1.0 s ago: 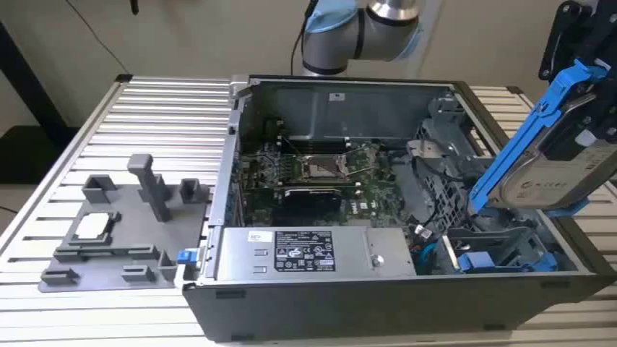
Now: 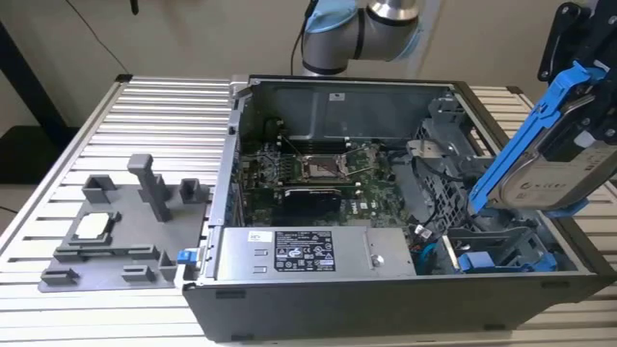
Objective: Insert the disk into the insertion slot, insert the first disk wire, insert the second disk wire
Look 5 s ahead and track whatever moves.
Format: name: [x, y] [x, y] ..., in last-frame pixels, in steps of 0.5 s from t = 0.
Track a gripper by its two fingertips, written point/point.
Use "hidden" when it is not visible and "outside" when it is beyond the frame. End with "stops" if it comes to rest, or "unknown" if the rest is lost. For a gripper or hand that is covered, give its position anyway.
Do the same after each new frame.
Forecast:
hard disk in blue caddy: [558, 153] [555, 157] [552, 160] [549, 164] [546, 167] [543, 172] [540, 176] [536, 181] [533, 184] [531, 188] [528, 191]
gripper: [538, 143]/[554, 161] [536, 146]/[551, 164] [533, 150]/[548, 168] [530, 154]/[544, 172] [526, 159]/[541, 177] [523, 163]/[537, 181] [520, 168]/[534, 185] [518, 172]/[531, 190] [515, 176]/[528, 194] [512, 179]/[525, 197] [510, 183]/[523, 200]

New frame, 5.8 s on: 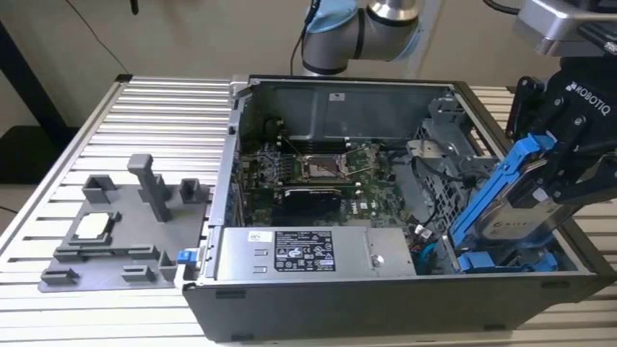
hard disk in blue caddy: [523, 197] [521, 201] [519, 204] [517, 206] [512, 212] [508, 215] [506, 218] [504, 220] [501, 223] [499, 225] [498, 227]
gripper: [508, 189]/[520, 206] [505, 193]/[517, 210] [503, 196]/[515, 214] [500, 201]/[511, 218] [496, 206]/[507, 223] [492, 211]/[503, 228] [489, 214]/[499, 232] [488, 217]/[498, 234] [485, 220]/[495, 237] stops

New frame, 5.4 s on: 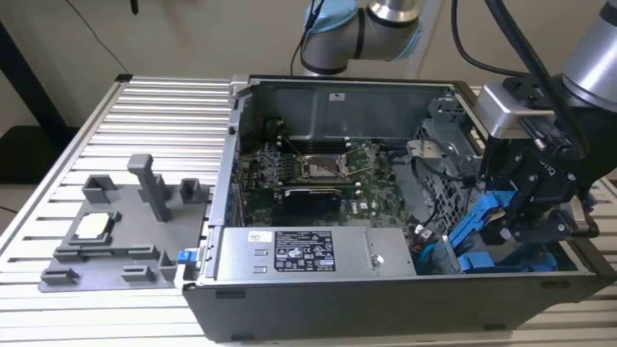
hard disk in blue caddy: [496, 229] [482, 249] stops
gripper: [482, 223]/[492, 241] [479, 217]/[496, 247] [480, 214]/[499, 246] [486, 208]/[505, 240] [492, 202]/[514, 235] [495, 199]/[517, 232] [498, 199]/[520, 232] [505, 197]/[527, 229] [508, 194]/[530, 227] [509, 193]/[532, 225] [513, 192]/[536, 224]

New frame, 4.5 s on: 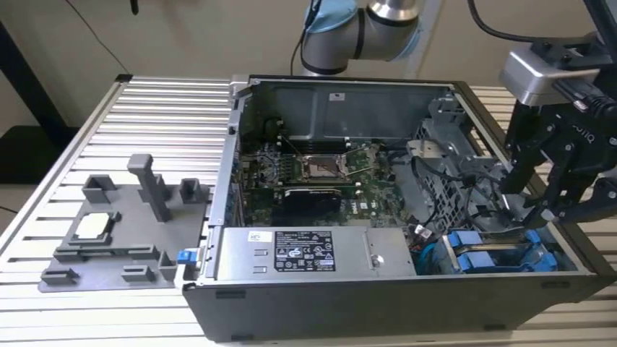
gripper: [509, 193]/[532, 225] [513, 192]/[536, 224] [518, 192]/[541, 223] [521, 191]/[545, 221] [520, 188]/[544, 217] [520, 187]/[544, 216] [521, 187]/[545, 216] [521, 188]/[546, 217] [523, 188]/[548, 216] [525, 188]/[551, 216] [528, 189]/[554, 217]

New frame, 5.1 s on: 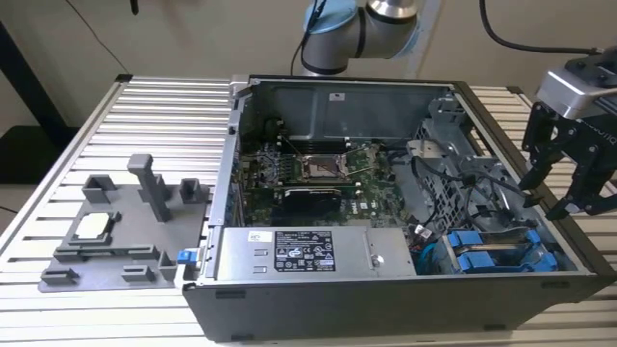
gripper: [528, 189]/[554, 217] [528, 189]/[554, 217] [528, 189]/[554, 217] [527, 191]/[553, 219] [527, 191]/[553, 219] [526, 191]/[553, 219] [528, 195]/[549, 217] [530, 198]/[546, 214] [535, 203]/[541, 209] stops

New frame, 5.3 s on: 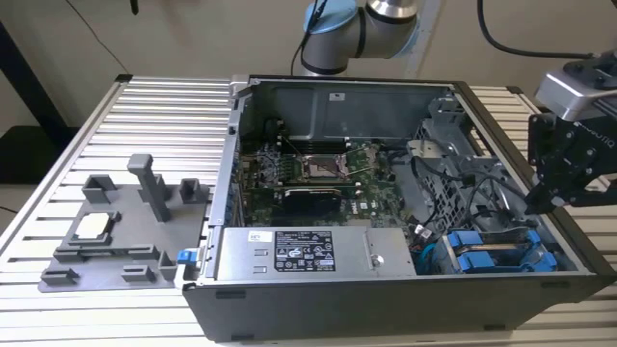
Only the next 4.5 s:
black disk cable: [493, 179] [491, 181] [490, 182] [488, 184] [487, 185] [486, 186] stops
gripper: [535, 204]/[540, 210] [532, 207]/[538, 213] [529, 210]/[535, 216] [526, 213]/[531, 220] [522, 215]/[527, 221] [520, 215]/[526, 221] [519, 217]/[523, 223] [516, 219]/[521, 226] stops

